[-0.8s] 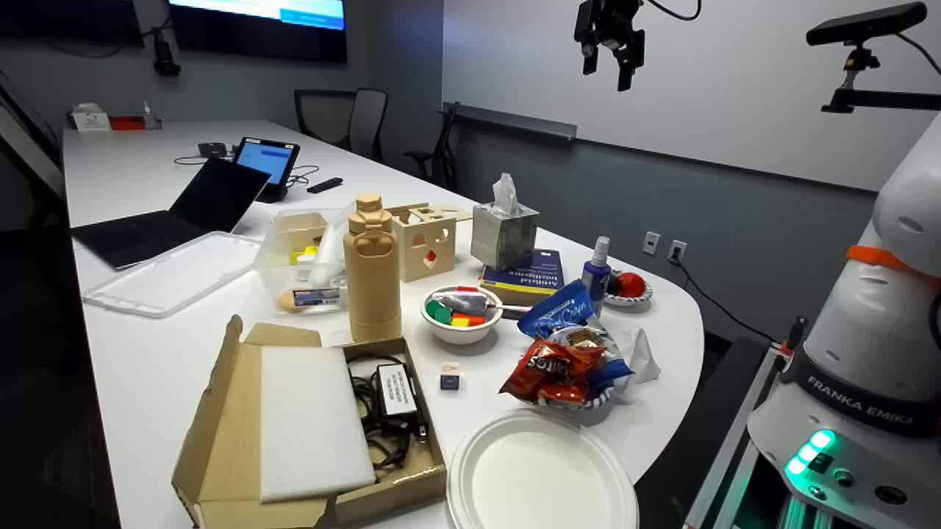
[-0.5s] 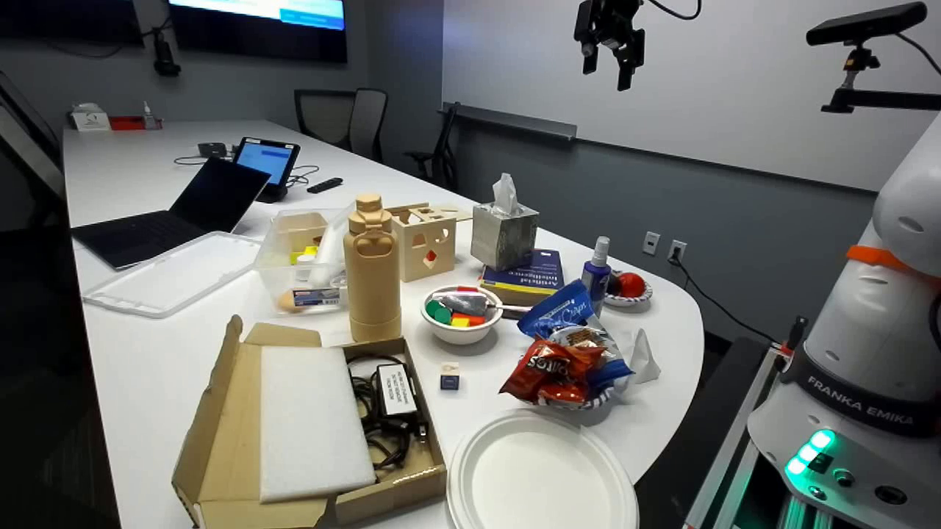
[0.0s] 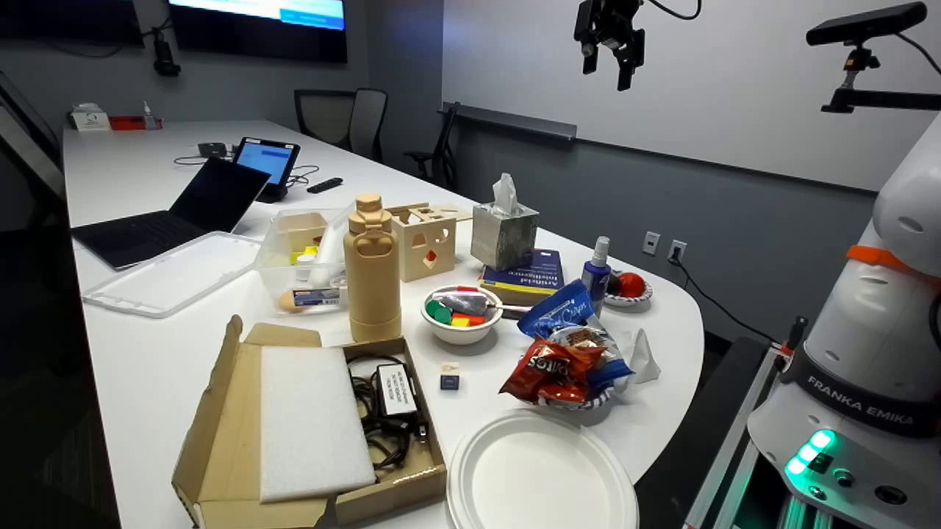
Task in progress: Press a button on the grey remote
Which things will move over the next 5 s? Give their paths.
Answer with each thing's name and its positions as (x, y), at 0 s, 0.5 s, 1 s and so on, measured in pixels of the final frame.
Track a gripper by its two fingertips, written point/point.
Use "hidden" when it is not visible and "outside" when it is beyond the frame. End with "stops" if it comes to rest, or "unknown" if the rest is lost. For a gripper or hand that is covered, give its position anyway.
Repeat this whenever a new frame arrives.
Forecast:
gripper: (624, 89)/(592, 75) (623, 91)/(591, 77) (592, 127)/(553, 119) (577, 184)/(534, 181) (563, 229)/(520, 223) (543, 255)/(524, 253) (530, 280)/(530, 280) (528, 300)/(527, 300) (526, 308)/(525, 308) stops

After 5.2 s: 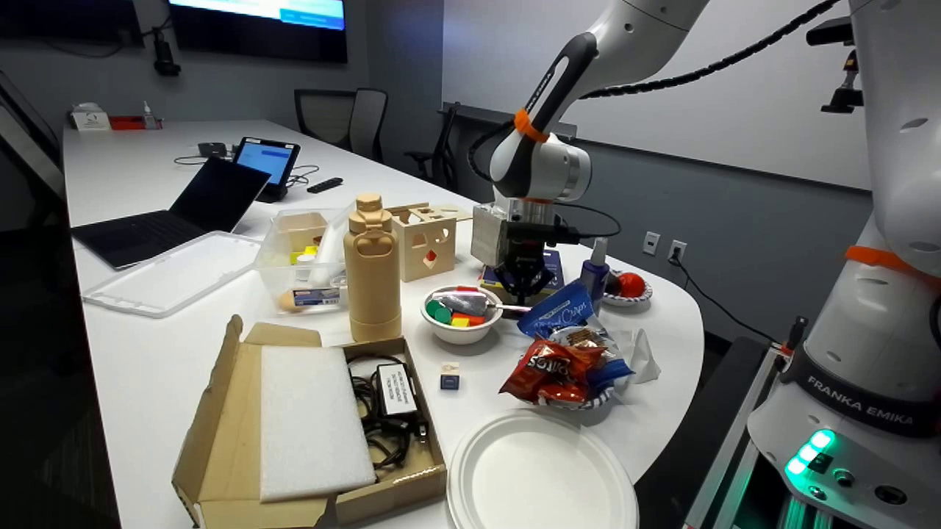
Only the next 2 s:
gripper: (520, 313)/(520, 313) (520, 313)/(519, 313) (520, 312)/(520, 312) (524, 290)/(524, 290) (531, 247)/(514, 245)

